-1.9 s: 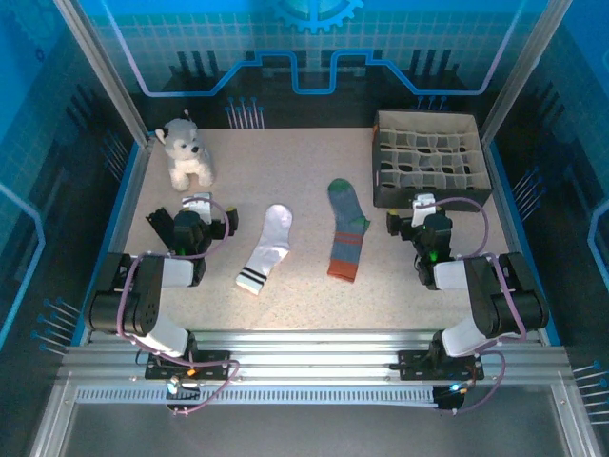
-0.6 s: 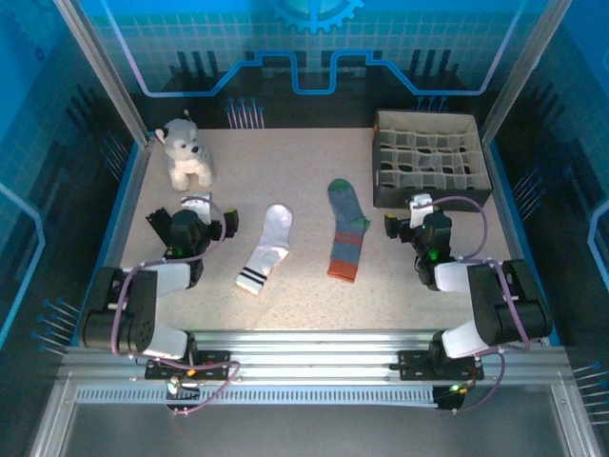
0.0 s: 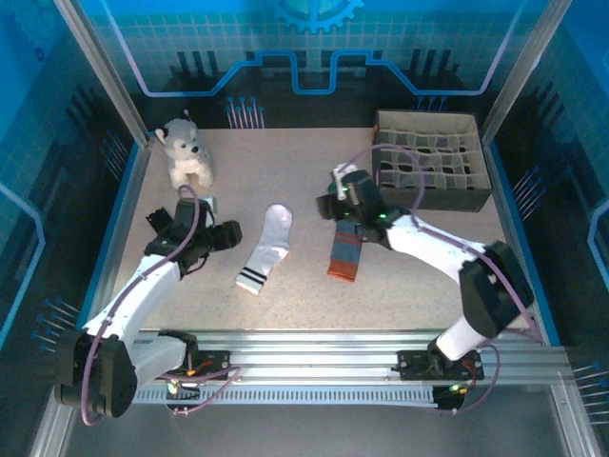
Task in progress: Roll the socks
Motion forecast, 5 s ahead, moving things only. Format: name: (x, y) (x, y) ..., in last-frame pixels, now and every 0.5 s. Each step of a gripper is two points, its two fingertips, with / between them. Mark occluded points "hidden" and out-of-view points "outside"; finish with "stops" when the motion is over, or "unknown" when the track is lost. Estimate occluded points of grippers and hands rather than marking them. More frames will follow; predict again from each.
white sock with black stripes: (268, 248) (268, 248) (278, 241) (287, 233) stops
robot's left gripper: (214, 234)/(235, 230) (236, 278)/(252, 274) (254, 282)/(268, 279) (283, 267)/(296, 265) (280, 233)/(295, 236) (269, 241)/(279, 256) (276, 258)/(279, 272) (281, 264)/(280, 278) (282, 262)/(281, 272) (281, 268)/(281, 268) (284, 267)/(284, 267)
robot's right gripper: (325, 199)/(348, 192) (277, 232)/(288, 227) (276, 227)/(286, 222) (285, 209)/(295, 204) (297, 195)/(309, 189) (312, 260)/(321, 244) (308, 276)/(314, 258) (303, 276)/(308, 256) (298, 276)/(303, 255) (301, 281)/(306, 260) (297, 279)/(301, 260)

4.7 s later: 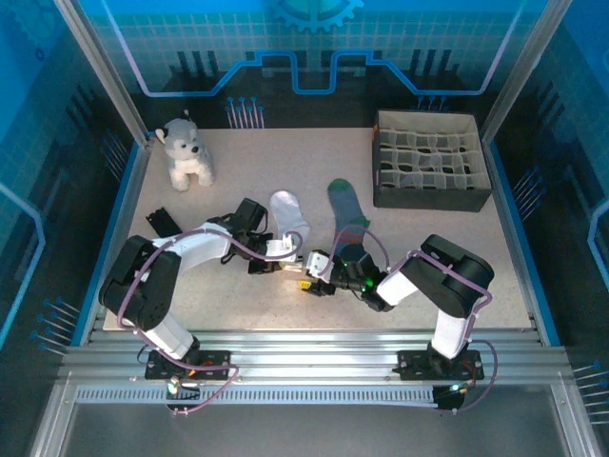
robot's left gripper: (283, 266)/(283, 266) (284, 269)/(284, 269) (283, 268)/(283, 268) (280, 259)/(280, 266) (274, 256)/(276, 271) (282, 260)/(284, 274) (288, 250)/(290, 263) (281, 245)/(292, 250) (286, 260)/(296, 262) (284, 265)/(292, 265) (284, 265)/(290, 265)
robot's right gripper: (300, 280)/(306, 260) (296, 277)/(300, 262) (296, 273)/(297, 269) (296, 274)/(296, 274) (303, 267)/(303, 267) (304, 265)/(304, 265) (307, 266)/(307, 266) (308, 265)/(308, 265) (308, 265)/(308, 265) (308, 266)/(309, 265) (312, 263)/(318, 258)

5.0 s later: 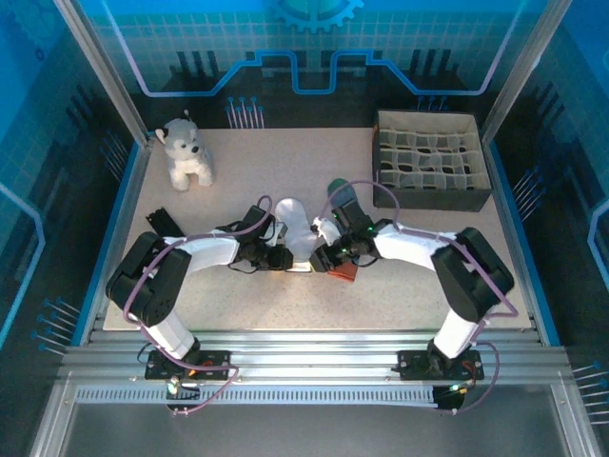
robot's left gripper: (284, 265)/(290, 265) (285, 265)/(291, 265) (286, 265)/(292, 265) (287, 265)/(292, 265) (287, 265)/(292, 265) (287, 264)/(292, 264) (282, 262)/(290, 262) (272, 240)/(279, 245) (292, 254)/(297, 265) (299, 255)/(305, 266) (296, 259)/(303, 270)
robot's right gripper: (312, 264)/(318, 260) (310, 280)/(312, 268) (304, 272)/(303, 260) (310, 278)/(307, 266) (308, 275)/(306, 264) (306, 266)/(305, 265) (308, 269)/(308, 269) (312, 271)/(312, 270) stops

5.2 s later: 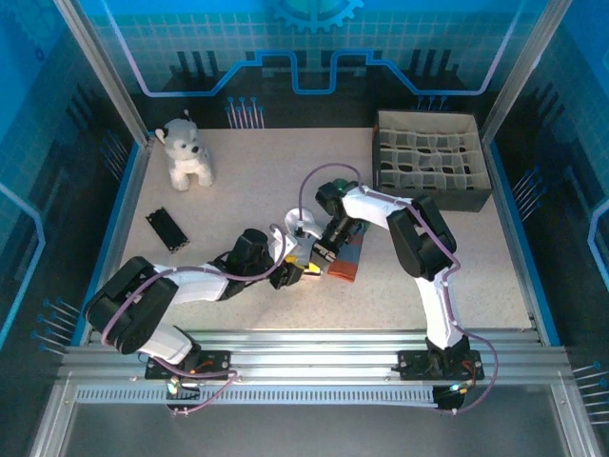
robot's right gripper: (313, 269)/(313, 269) (314, 268)/(314, 268) (312, 268)/(315, 266) (313, 260)/(318, 256) (327, 251)/(331, 245) (317, 270)/(318, 259) (317, 268)/(316, 257) (316, 269)/(314, 259) (318, 270)/(316, 258) (318, 267)/(317, 255) (317, 263)/(316, 253)

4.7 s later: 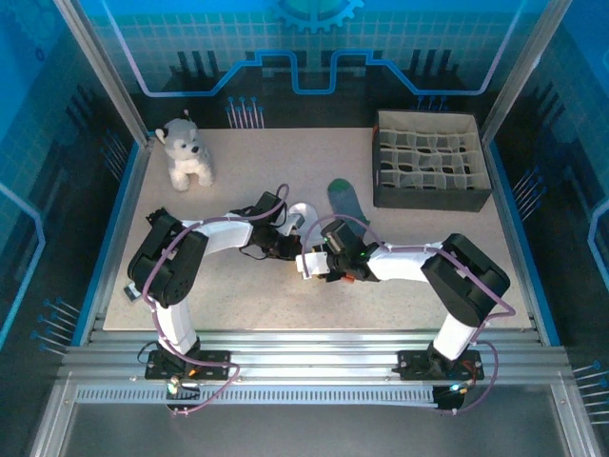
white sock with black stripes: (309, 235) (308, 233) (308, 248) (310, 252) (313, 254) (315, 255) stops
robot's left gripper: (301, 258)/(301, 258) (300, 256)/(300, 256) (290, 256)/(294, 257) (279, 236)/(284, 242) (303, 257)/(307, 267) (307, 265)/(311, 275) (308, 270)/(312, 279) (311, 277)/(311, 277) (314, 274)/(314, 274) stops
robot's right gripper: (318, 266)/(316, 254) (317, 256)/(317, 256) (319, 272)/(319, 272) (320, 276)/(320, 276) (325, 276)/(325, 276) (326, 277)/(326, 277) (327, 276)/(327, 276) (329, 276)/(329, 276) (328, 266)/(331, 257) (331, 265)/(339, 260) (327, 268)/(336, 265)

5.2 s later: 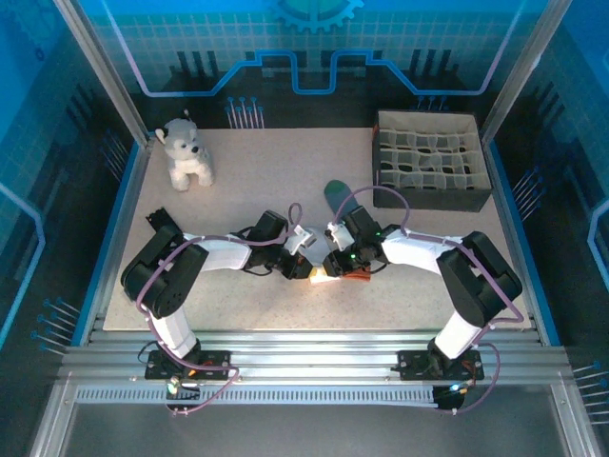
robot's left gripper: (313, 272)/(313, 272) (309, 272)/(312, 274) (302, 259)/(306, 264) (308, 272)/(309, 283) (312, 278)/(312, 288) (314, 277)/(314, 287) (316, 270)/(316, 282) (315, 266)/(315, 279) (314, 270)/(314, 278) (313, 273)/(313, 273) (304, 275)/(304, 275)
robot's right gripper: (327, 269)/(335, 266) (325, 270)/(333, 266) (325, 270)/(332, 266) (324, 270)/(331, 266) (325, 270)/(331, 267) (324, 270)/(331, 267) (324, 270)/(330, 267) (324, 270)/(330, 267) (324, 270)/(330, 268) (329, 268)/(339, 266) (339, 269)/(347, 262)

